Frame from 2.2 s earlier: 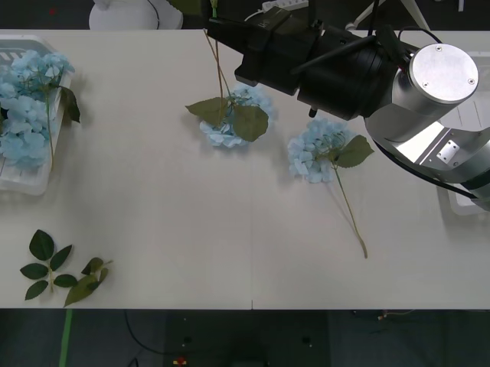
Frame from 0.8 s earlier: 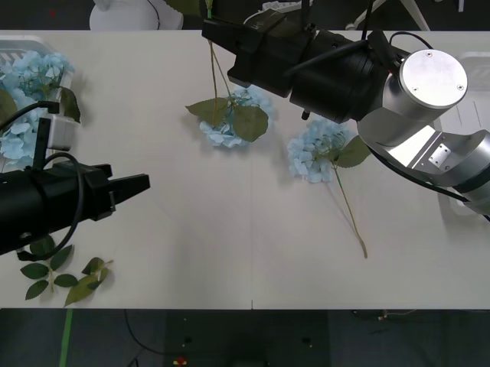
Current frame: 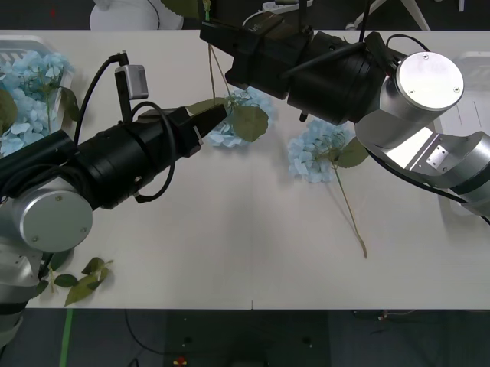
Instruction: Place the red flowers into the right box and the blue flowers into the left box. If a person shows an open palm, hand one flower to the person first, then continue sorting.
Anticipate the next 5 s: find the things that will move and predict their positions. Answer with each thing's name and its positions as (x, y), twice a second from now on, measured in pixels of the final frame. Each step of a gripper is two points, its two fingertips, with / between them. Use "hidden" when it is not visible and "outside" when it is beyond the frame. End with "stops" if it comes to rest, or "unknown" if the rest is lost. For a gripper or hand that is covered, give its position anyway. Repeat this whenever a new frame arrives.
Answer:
blue hydrangea flower: (204, 26) (204, 24) (206, 23) (206, 22) (172, 21) (85, 21) (15, 21) hidden (21, 60) stops
robot's left gripper: (221, 109)/(188, 110) (264, 96)/(229, 96) (263, 82)/(235, 82) (247, 81)/(246, 81) (246, 81)/(246, 81) (186, 65)/(186, 65) (49, 62)/(48, 63) outside outside outside outside
robot's right gripper: (202, 23)/(202, 22) (204, 20)/(204, 20) (206, 17)/(206, 17) (206, 17)/(207, 17) (200, 20)/(212, 14) (190, 25)/(221, 12) (237, 71)/(257, 57) (297, 154)/(315, 133) (342, 171)/(366, 150) (337, 185)/(362, 165) (325, 191)/(352, 174)

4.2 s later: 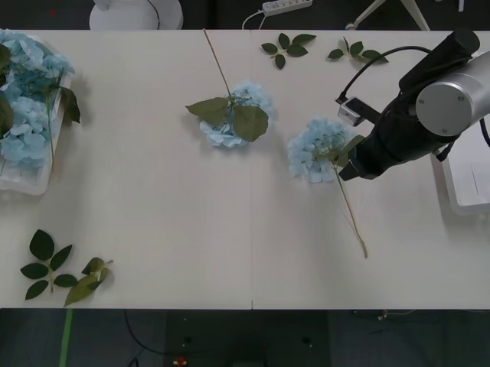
blue hydrangea flower: (328, 162) (328, 162) (329, 163) (329, 163) (331, 161) (331, 144) (321, 92) (308, 29) (318, 15) (319, 10) (314, 12)
robot's left gripper: outside outside outside (53, 154)/(24, 150) (159, 119)/(124, 121) (191, 76)/(155, 81) (216, 70)/(174, 63) (229, 77)/(189, 70) (236, 104)/(201, 101) (240, 98)/(205, 95) (241, 84)/(211, 77)
robot's right gripper: (343, 174)/(368, 154) (331, 189)/(357, 170) (326, 193)/(353, 176) (327, 194)/(354, 178) (335, 176)/(341, 173) (334, 174)/(335, 173) (320, 104)/(321, 104) (298, 32)/(299, 32) outside outside outside

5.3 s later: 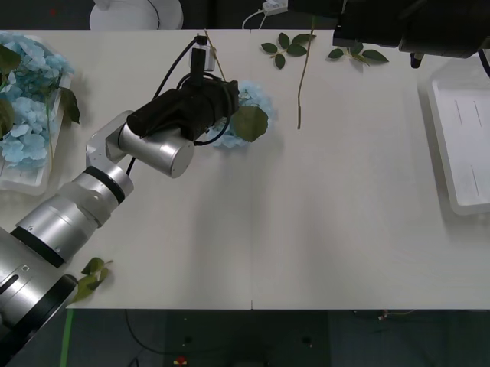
blue hydrangea flower: (232, 109) (215, 108) (198, 108) (162, 129) (140, 142) stops
blue hydrangea flower: (309, 14) (303, 16) (297, 18) (296, 19) (295, 20) stops
robot's left gripper: (235, 82)/(224, 80) (228, 80)/(227, 80) (180, 81)/(180, 81) (157, 110)/(141, 101) (138, 146)/(105, 123) (110, 174)/(72, 145) (98, 161)/(46, 145) (88, 107)/(29, 87) (107, 98)/(51, 77) (141, 109)/(94, 92) (128, 132)/(89, 112)
robot's right gripper: outside outside outside outside (276, 5)/(277, 4) stops

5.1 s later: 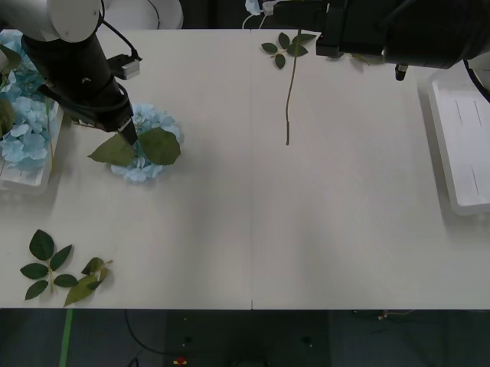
blue hydrangea flower: (139, 144) (140, 146) (137, 139) (113, 91) (89, 44) hidden hidden hidden hidden hidden hidden
robot's left gripper: (130, 139)/(92, 121) (143, 164)/(106, 147) (141, 174)/(117, 167) (125, 176)/(124, 176) (92, 121)/(92, 121) outside outside outside outside outside (70, 112)/(21, 98)

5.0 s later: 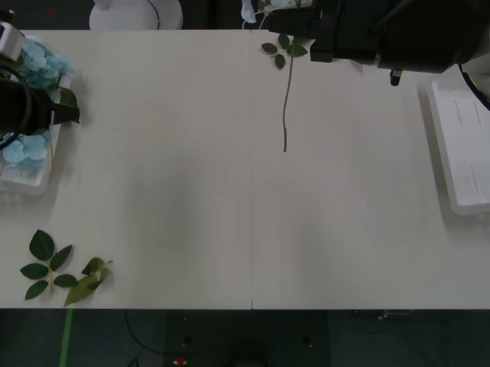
blue hydrangea flower: (288, 27) (288, 27) (287, 28) (286, 28) (286, 28) (286, 28) (279, 24) (212, 17) (121, 11) hidden hidden
robot's left gripper: (70, 112)/(21, 98) (157, 140)/(120, 138) (238, 129)/(202, 127) (285, 100)/(247, 103) (307, 92)/(268, 98) (328, 93)/(303, 97) (314, 94)/(313, 94) (278, 77)/(278, 77) (104, 68)/(104, 68) outside outside
robot's right gripper: (269, 16)/(270, 16) (269, 15)/(270, 15) (268, 17)/(269, 17) (268, 18)/(269, 18) (268, 18)/(269, 18) (268, 17)/(269, 17) (268, 17)/(269, 16) (263, 18)/(275, 12) (259, 25)/(278, 14) (314, 82)/(325, 45) (384, 104)/(383, 54)

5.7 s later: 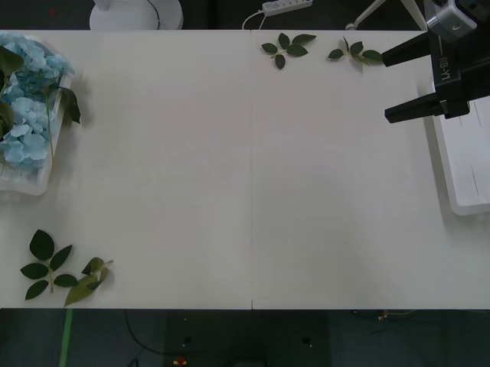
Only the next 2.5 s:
robot's left gripper: outside outside (45, 145)/outside (136, 207)/(94, 184) (152, 178)/(137, 144) (171, 178)/(159, 143)

